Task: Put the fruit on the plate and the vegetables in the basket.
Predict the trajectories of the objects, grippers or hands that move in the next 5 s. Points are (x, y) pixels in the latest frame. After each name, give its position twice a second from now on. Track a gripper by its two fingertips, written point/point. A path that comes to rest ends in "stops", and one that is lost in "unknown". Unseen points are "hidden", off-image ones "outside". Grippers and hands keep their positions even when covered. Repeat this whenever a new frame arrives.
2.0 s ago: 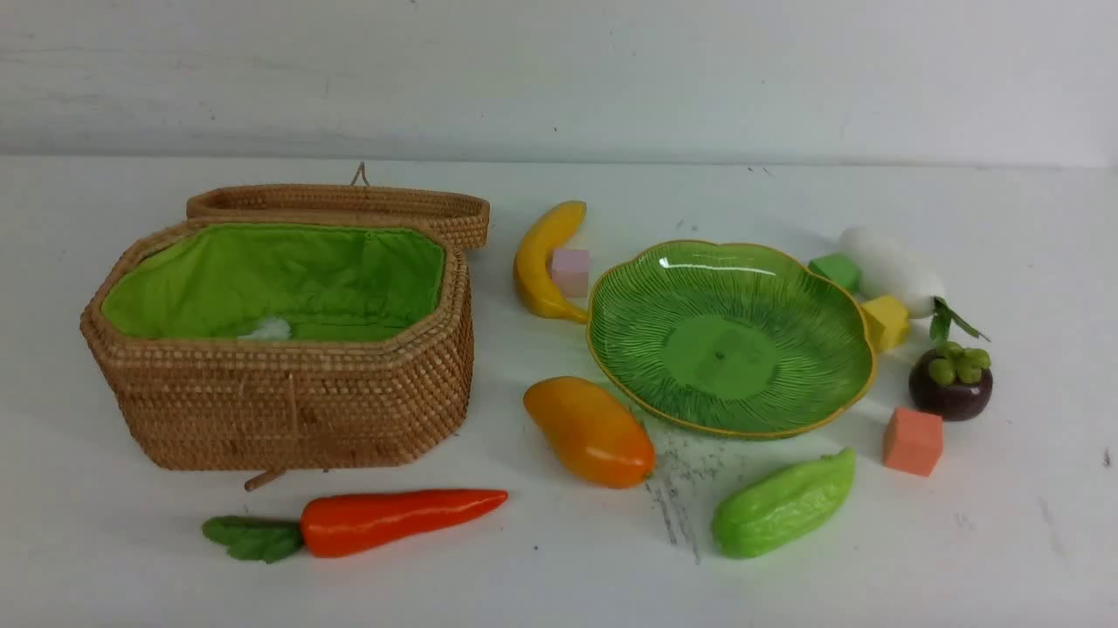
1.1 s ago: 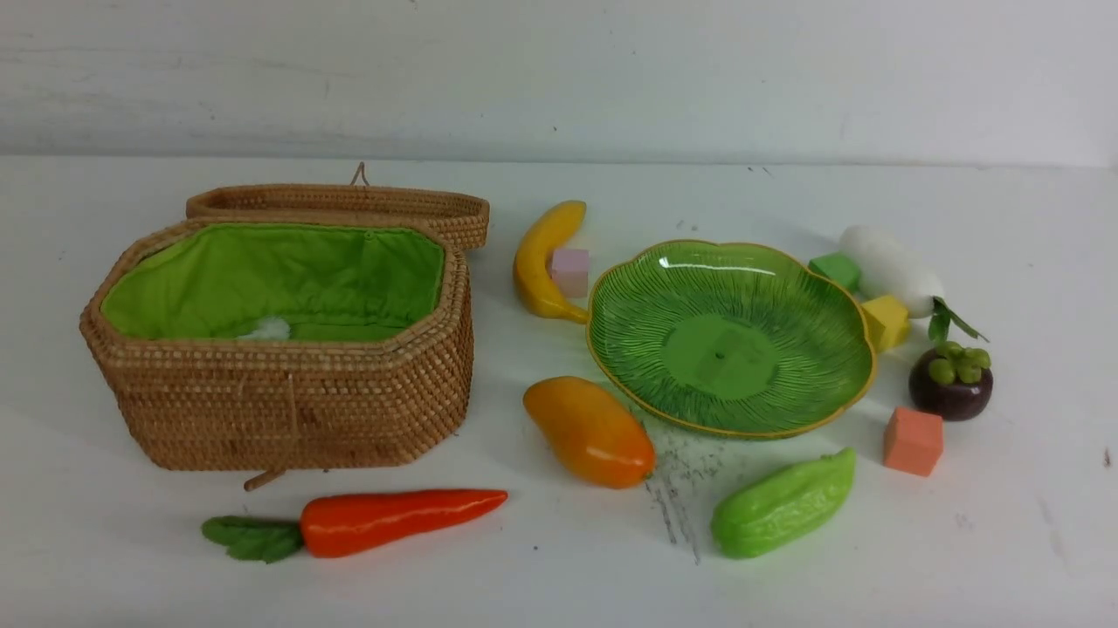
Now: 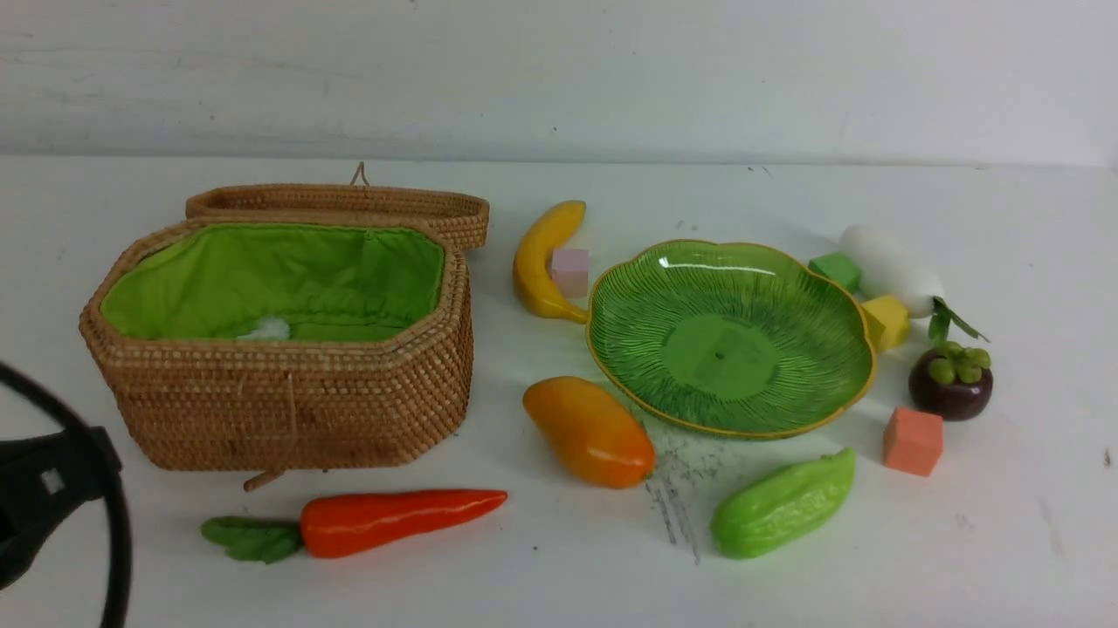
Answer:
orange carrot with green leaves: (355, 523) (355, 523) (355, 523) (355, 523) (355, 523) (349, 563) (305, 489) (196, 206) (231, 247) (265, 287) (300, 328)
robot's left gripper: (109, 458)/(109, 458) (219, 510)/(219, 510) (328, 573)/(328, 573) (398, 564)/(399, 567) (397, 485)/(414, 562) (403, 536)/(412, 586) (361, 429)/(374, 475) (265, 169)/(282, 214) (258, 172)/(296, 257) (518, 393)/(524, 397) (558, 406)/(562, 414)

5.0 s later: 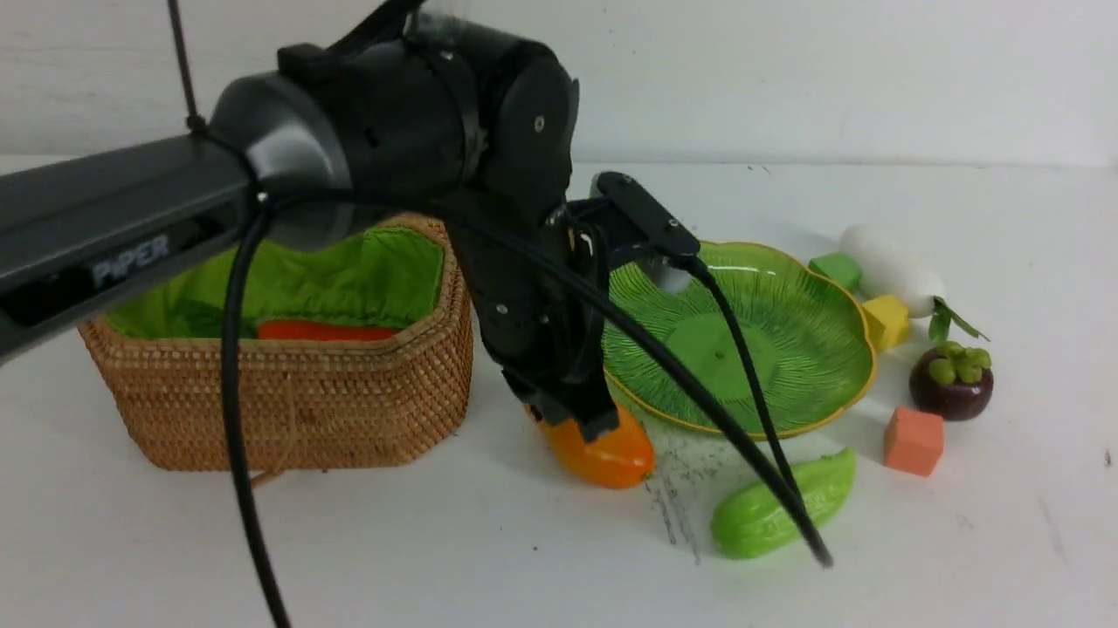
orange mango: (589, 431) (598, 432) (608, 432) (629, 459) (639, 462) (636, 445) (721, 252) (731, 284) (723, 324) (731, 344) (715, 333)
robot's left gripper: (558, 406)/(562, 414) (588, 348)/(578, 429) (584, 391)/(572, 460) (586, 430)/(581, 497) (594, 441)/(594, 507) (573, 459)/(571, 519) (689, 246)/(739, 289) (689, 274)/(752, 320) (711, 219)/(729, 227) (589, 265)/(589, 265) (557, 176)/(557, 176)

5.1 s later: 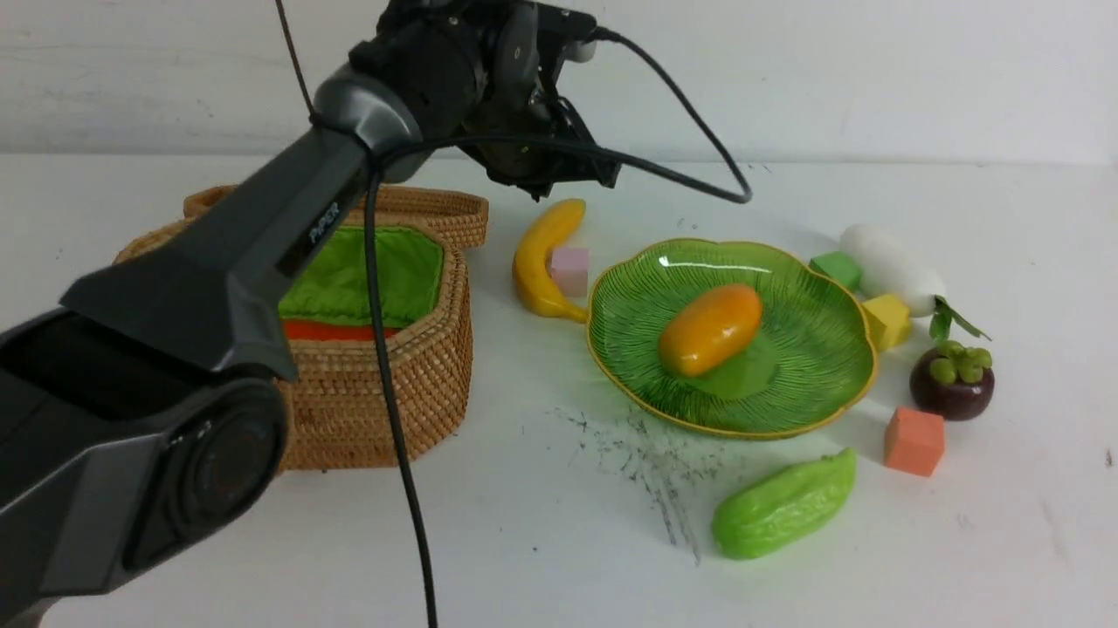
yellow banana: (543, 262) (543, 262) (543, 262) (543, 262) (543, 262) (546, 262) (552, 263) (559, 263) (572, 255) (564, 161) (623, 169)
robot's left gripper: (546, 187)/(547, 187) (512, 198)/(562, 215) (512, 222)/(560, 239) (519, 236)/(556, 248) (521, 245)/(555, 256) (513, 255)/(562, 270) (515, 268)/(565, 283) (511, 289)/(554, 303) (517, 271)/(548, 281) (500, 180)/(535, 186) (552, 153)/(589, 172)

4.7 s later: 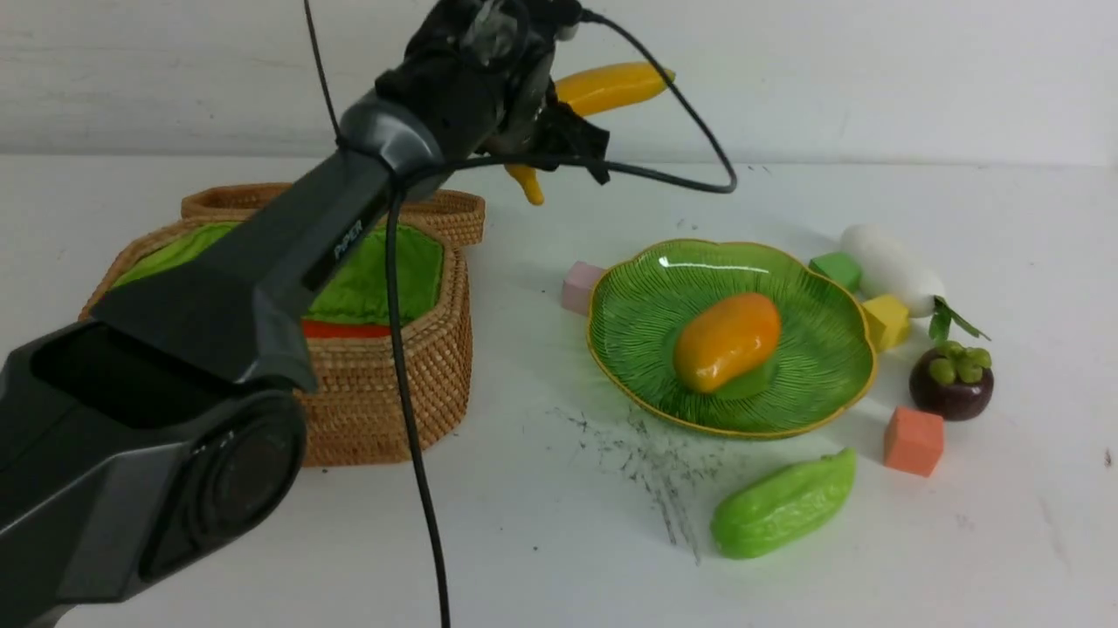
yellow banana: (583, 115) (650, 205) (691, 276) (692, 307) stops
green gourd: (783, 506) (783, 506) (783, 506) (783, 506) (783, 506) (783, 506) (783, 506) (814, 526) (846, 546) (886, 554) (477, 258)
robot's left gripper: (511, 135)/(548, 144) (590, 204)/(627, 221) (614, 269)/(649, 283) (610, 254)/(673, 279) (653, 157)/(653, 157) (373, 301)/(373, 301) (102, 456)/(102, 456) (109, 508)/(109, 508) (111, 534)/(111, 534) (113, 537)/(113, 537) outside
robot's right gripper: outside outside outside outside outside (1034, 438)/(1080, 436) (814, 489)/(864, 493) (738, 478)/(830, 508) (771, 539)/(841, 560) (833, 573)/(905, 578) (381, 184)/(445, 158)

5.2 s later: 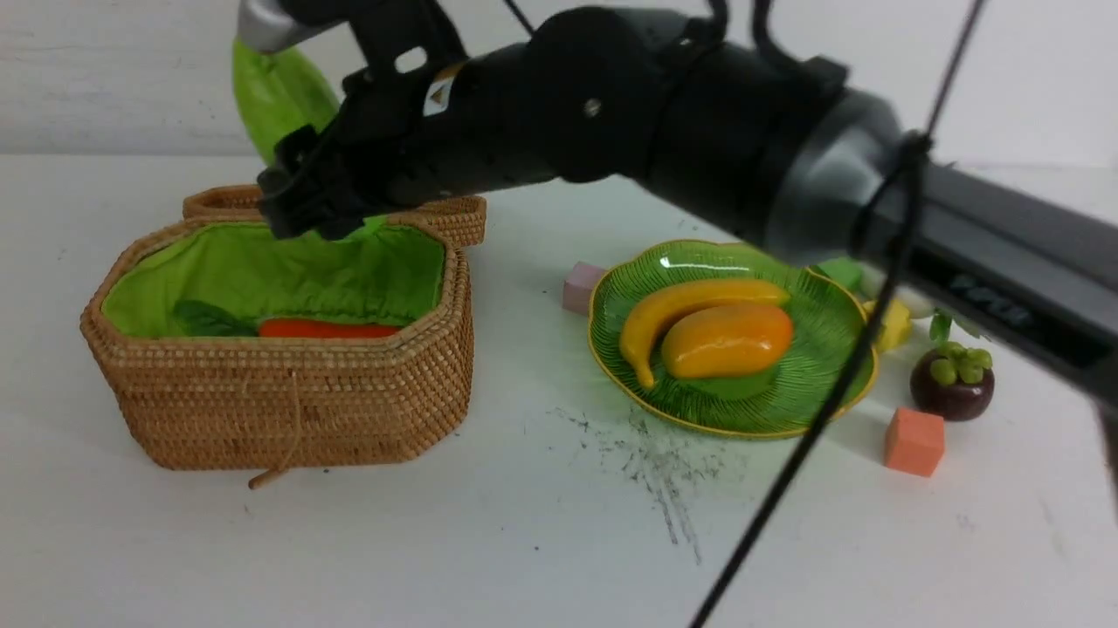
green gourd: (300, 133) (332, 326) hidden hidden hidden hidden hidden hidden hidden hidden hidden
dark purple mangosteen: (950, 382) (950, 382) (950, 382) (950, 382) (947, 381) (961, 389) (832, 321) (770, 368) (744, 375) (717, 383) (701, 387)
white radish with green leaves: (903, 279) (903, 279) (903, 279) (903, 279) (903, 279) (903, 279) (903, 279) (903, 279) (905, 279) (907, 279) (815, 245)
robot's left gripper: outside outside (174, 528)/(174, 528) (180, 440)/(180, 440) (181, 450)/(181, 450) (184, 471)/(184, 472) (173, 448)/(175, 450) (164, 417)/(172, 427) (299, 346)/(309, 353) (329, 324)/(339, 330) (324, 340)/(336, 348)
robot's right gripper: (268, 186)/(326, 151) (302, 233)/(372, 187) (825, 173)/(826, 172) (956, 370)/(1046, 380) (904, 388)/(979, 396) (924, 394)/(996, 398) (796, 331)/(862, 330) (797, 329)/(869, 325) (922, 225)/(964, 226) (882, 263)/(947, 263) (871, 286)/(926, 281)

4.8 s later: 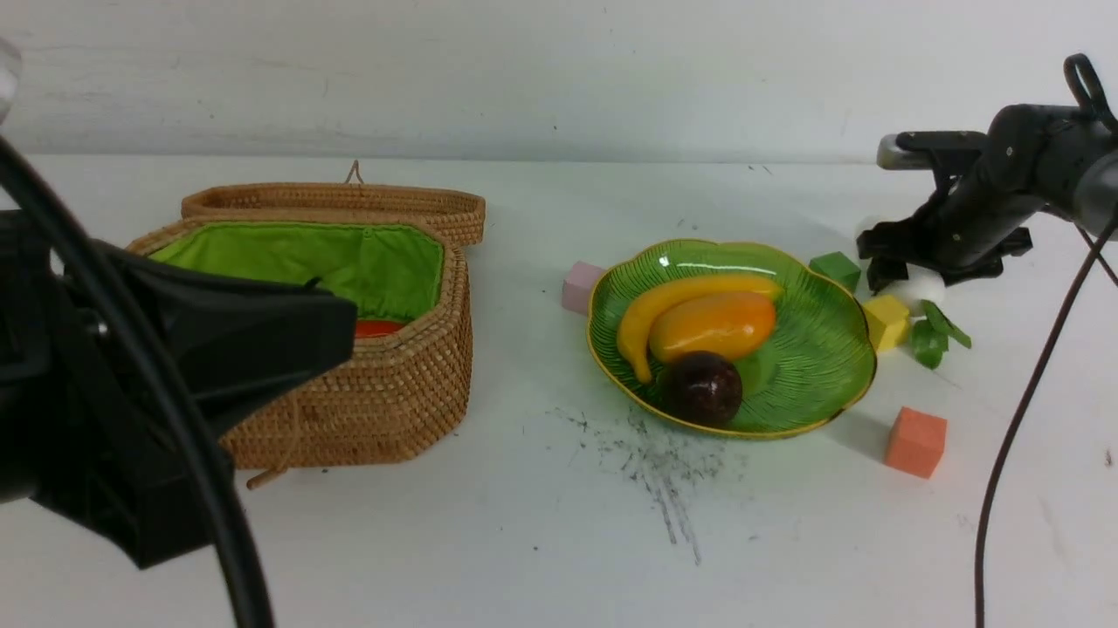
white radish with green leaves: (908, 279) (676, 193) (443, 108) (316, 247) (278, 321) stops
robot's left gripper: (328, 325)/(340, 332) (305, 341)/(317, 349) outside outside outside outside outside outside outside stops
robot's right gripper: (872, 287)/(929, 284) (903, 274)/(961, 266) (452, 88)/(502, 75) (224, 248)/(287, 185) (408, 213)/(452, 165) (700, 223)/(744, 192) outside outside outside outside outside

